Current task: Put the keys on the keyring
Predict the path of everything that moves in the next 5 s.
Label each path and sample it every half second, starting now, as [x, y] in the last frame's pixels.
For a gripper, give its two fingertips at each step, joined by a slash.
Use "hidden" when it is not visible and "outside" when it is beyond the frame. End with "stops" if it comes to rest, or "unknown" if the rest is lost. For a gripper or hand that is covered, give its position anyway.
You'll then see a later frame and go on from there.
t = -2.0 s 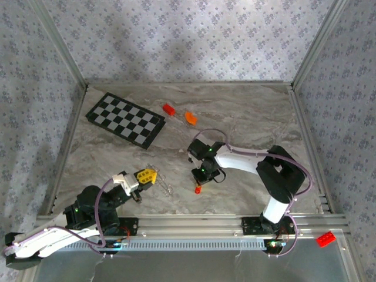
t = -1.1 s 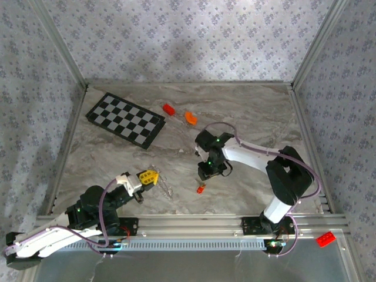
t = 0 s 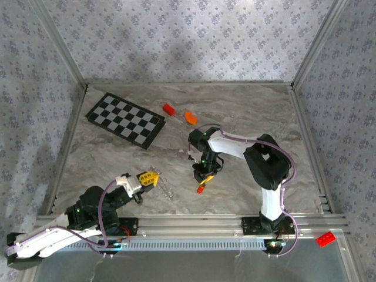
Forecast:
metal keyring holder with rings: [162, 183] [162, 183] [162, 183] [164, 185] [165, 187] [168, 189] [171, 191] [174, 192] [176, 193] stops
key with red tag: [201, 188] [201, 188] [201, 188] hidden hidden hidden hidden [187, 179] [186, 183] stops
robot's left gripper: [158, 174]/[158, 174] [158, 174]/[158, 174] [158, 175]/[158, 175] [159, 176]/[159, 176] [161, 179]/[161, 179] [167, 181]/[167, 181] [168, 181]/[168, 181] [171, 185]/[171, 185] [174, 185]/[174, 185] [175, 185]/[175, 185] [177, 184]/[177, 184]
robot's right gripper: [201, 183]/[206, 181] [203, 183]/[205, 181] [204, 182]/[204, 182] [202, 179]/[202, 179] [197, 171]/[197, 170] [192, 166]/[192, 166] [189, 171]/[189, 171] [187, 177]/[187, 177] [186, 179]/[186, 179] [190, 183]/[190, 183] [188, 181]/[188, 180]

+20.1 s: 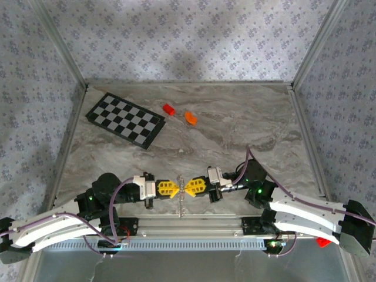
robot's left gripper: [180, 187]/[180, 187] [180, 187]/[180, 187] [180, 187]/[180, 187] [180, 186]/[180, 186] [179, 183]/[179, 183] [179, 181]/[179, 181] [177, 180]/[177, 180] [179, 187]/[179, 187] [182, 188]/[182, 188] stops
robot's right gripper: [185, 190]/[185, 189] [186, 190]/[186, 190] [186, 190]/[186, 190] [186, 190]/[186, 190] [186, 189]/[186, 188] [186, 189]/[186, 186] [196, 188]/[197, 179] [191, 191]/[192, 184] [189, 189]/[189, 185] [187, 190]/[188, 184] [186, 191]/[186, 186]

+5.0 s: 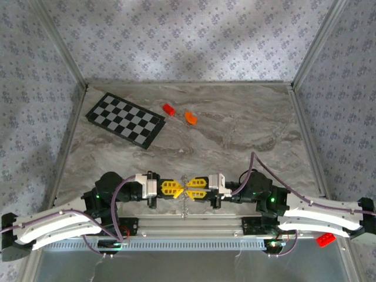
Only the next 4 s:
metal keyring holder with rings: [184, 196] [186, 191] [194, 181] [192, 187] [193, 185] [194, 182] [194, 180] [188, 184] [188, 189]
key with red tag: [186, 193] [188, 190] [196, 176] [197, 178] [199, 179] [200, 180] [200, 180] [193, 179] [192, 179]
robot's left gripper: [183, 187]/[183, 187] [184, 185]/[184, 187] [177, 168]/[180, 176] [184, 170]/[187, 177] [188, 170]/[191, 176] [190, 171]/[192, 175] [193, 174]/[193, 174] [188, 177]/[188, 178] [186, 179]/[186, 179]
robot's right gripper: [186, 192]/[186, 186] [187, 187]/[187, 187] [195, 172]/[195, 172] [195, 174]/[195, 173] [196, 174]/[196, 173] [195, 176]/[195, 175] [195, 176]/[195, 175] [190, 182]/[190, 177] [189, 180]/[189, 174]

